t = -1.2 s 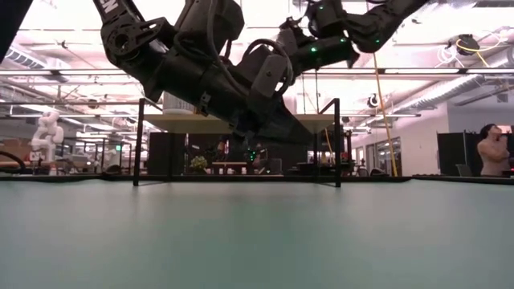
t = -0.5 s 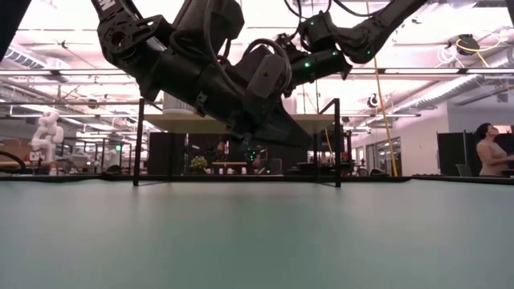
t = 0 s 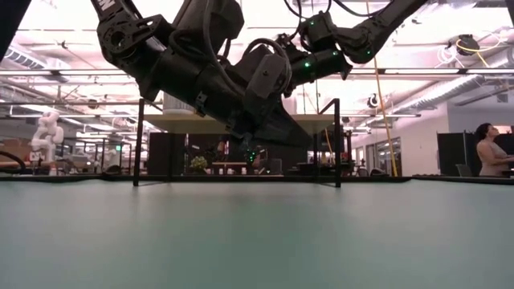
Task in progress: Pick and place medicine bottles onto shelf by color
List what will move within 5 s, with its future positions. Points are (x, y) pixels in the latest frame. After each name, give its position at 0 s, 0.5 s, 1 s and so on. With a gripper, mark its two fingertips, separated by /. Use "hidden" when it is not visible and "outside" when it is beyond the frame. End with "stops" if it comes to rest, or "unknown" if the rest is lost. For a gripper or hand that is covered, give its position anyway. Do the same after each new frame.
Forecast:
robot's left gripper: (310, 146)/(312, 145) (288, 118)/(289, 118) (212, 76)/(213, 75) (156, 72)/(155, 71) (152, 72)/(152, 71) (144, 71)/(144, 70) (132, 83)/(132, 82) (117, 69)/(116, 68) (123, 60)/(121, 59) (121, 68)/(120, 67) (121, 74)/(120, 74)
robot's right gripper: (248, 88)/(251, 93) (275, 43)/(274, 51) (342, 36)/(339, 41) (396, 30)/(396, 30) (389, 30)/(389, 30) (410, 37)/(410, 37) (410, 50)/(410, 50) (411, 45)/(411, 46) (412, 39)/(412, 39) (409, 52)/(409, 52) (409, 58)/(409, 58)

